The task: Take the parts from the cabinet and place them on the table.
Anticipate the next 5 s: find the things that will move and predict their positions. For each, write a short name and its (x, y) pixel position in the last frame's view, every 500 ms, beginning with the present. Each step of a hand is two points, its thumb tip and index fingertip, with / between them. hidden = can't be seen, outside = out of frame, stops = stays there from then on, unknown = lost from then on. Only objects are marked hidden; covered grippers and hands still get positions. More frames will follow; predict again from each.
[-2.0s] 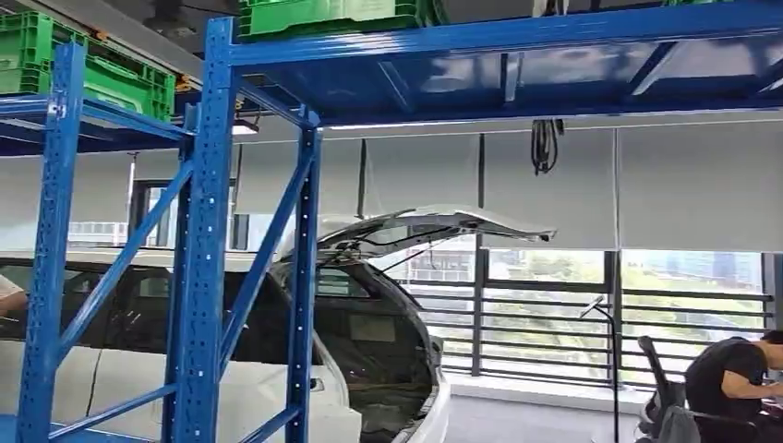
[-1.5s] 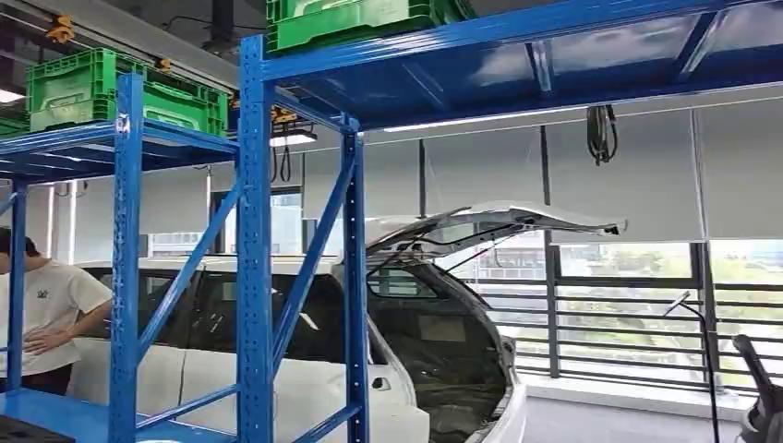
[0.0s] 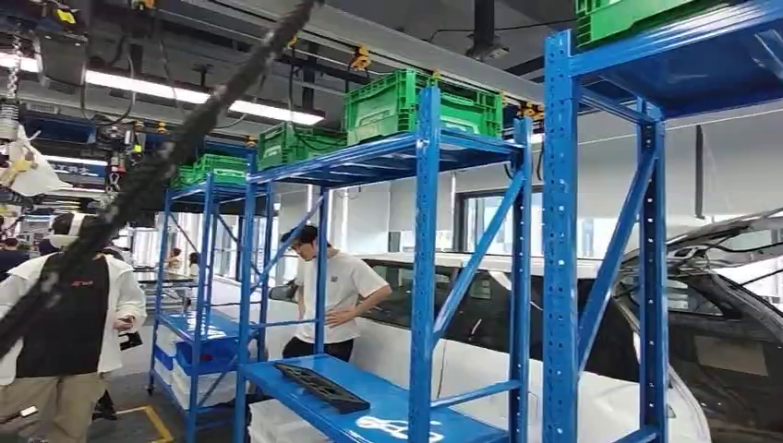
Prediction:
left robot hand: outside (143, 393)/(167, 422) (240, 383)/(262, 411) (322, 378)/(346, 403) (414, 362)/(442, 378) (502, 356)/(535, 371) (598, 363)/(639, 381) (659, 371)/(706, 389) outside outside outside
right robot hand: outside outside outside (305, 418)/(328, 437) (400, 402)/(425, 417) (486, 393)/(514, 407) (584, 402)/(615, 415) (648, 412)/(683, 425) outside outside outside

